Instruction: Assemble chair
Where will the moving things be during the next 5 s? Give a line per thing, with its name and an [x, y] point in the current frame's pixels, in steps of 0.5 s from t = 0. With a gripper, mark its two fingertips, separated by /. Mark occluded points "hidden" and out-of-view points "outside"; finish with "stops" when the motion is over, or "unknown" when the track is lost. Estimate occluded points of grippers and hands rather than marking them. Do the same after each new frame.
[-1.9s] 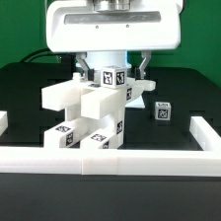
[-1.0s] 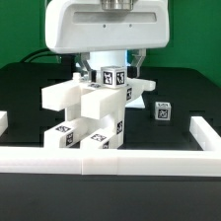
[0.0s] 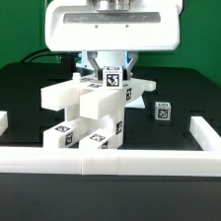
gripper: [104, 80]/[121, 80] [107, 80]/[124, 81] [102, 79]/[130, 81] [100, 80]/[141, 81] [99, 81]/[139, 79] [96, 82]/[128, 78] [106, 81]/[119, 79] [105, 81]/[121, 80] [105, 80]/[123, 80] [109, 80]/[125, 81] [106, 80]/[130, 82]

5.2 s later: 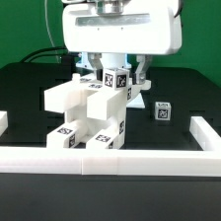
gripper: [103, 80]/[136, 83] [98, 82]/[139, 81] [97, 83]/[136, 81] [104, 83]/[127, 81] [108, 83]/[124, 82] [109, 82]/[125, 83] [112, 82]/[124, 83] [106, 81]/[134, 83] [100, 81]/[141, 81] [96, 82]/[137, 80] [99, 82]/[131, 80]

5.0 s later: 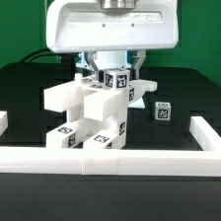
white chair assembly: [98, 110] [97, 110] [98, 110] [99, 110] [110, 109] stops
gripper: [99, 82]/[131, 80] [107, 81]/[125, 80] [105, 81]/[123, 81] [107, 81]/[123, 82] [110, 80]/[121, 81] [107, 75]/[141, 75] [130, 49]/[171, 44] [134, 48]/[173, 43] [174, 50]/[212, 44] [164, 51]/[201, 47] [163, 53]/[199, 50]

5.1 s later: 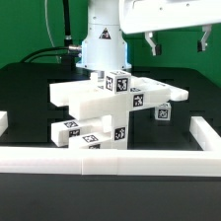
white tagged cube nut: [117, 82] [117, 82] [117, 82] [117, 82] [116, 82] [110, 82] [103, 82] [101, 82] stops
gripper: [162, 54]/[198, 51] [149, 58]/[183, 55] [135, 66]/[166, 63] [131, 72]/[163, 70] [136, 82]/[168, 79] [135, 82]/[168, 79] [149, 85]/[184, 82] [150, 86]/[185, 83] [153, 88]/[187, 86] [152, 93]/[185, 93] [147, 104]/[178, 104]

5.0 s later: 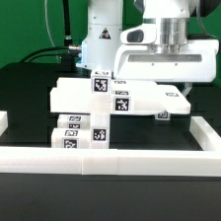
white tagged cube nut: [163, 111] [162, 111] [161, 111] [155, 84] [146, 66] [120, 54] [110, 54] [105, 59] [103, 62] [103, 65] [103, 66]
gripper: [147, 104]/[178, 104] [143, 111]/[174, 112] [156, 112]/[170, 112] [152, 91]/[166, 91] [138, 63]/[153, 63] [113, 58]/[129, 57] [107, 55]/[123, 55] [94, 61]/[111, 61] [94, 63]/[111, 63] [94, 67]/[110, 66] [93, 67]/[110, 67]

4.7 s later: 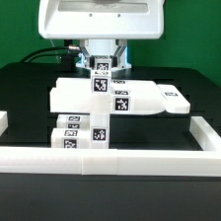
white tagged cube nut: [103, 66] [103, 66] [102, 69] [102, 69] [102, 69] [101, 69] [100, 69] [98, 69] [99, 69] [100, 69] [102, 70]
gripper: [93, 67]/[110, 67] [93, 67]/[110, 67] [86, 67]/[117, 67] [82, 67]/[120, 66] [80, 68]/[118, 66] [88, 70]/[109, 69] [90, 70]/[107, 69] [91, 69]/[107, 70] [93, 69]/[107, 70] [97, 68]/[108, 71] [100, 68]/[108, 71]

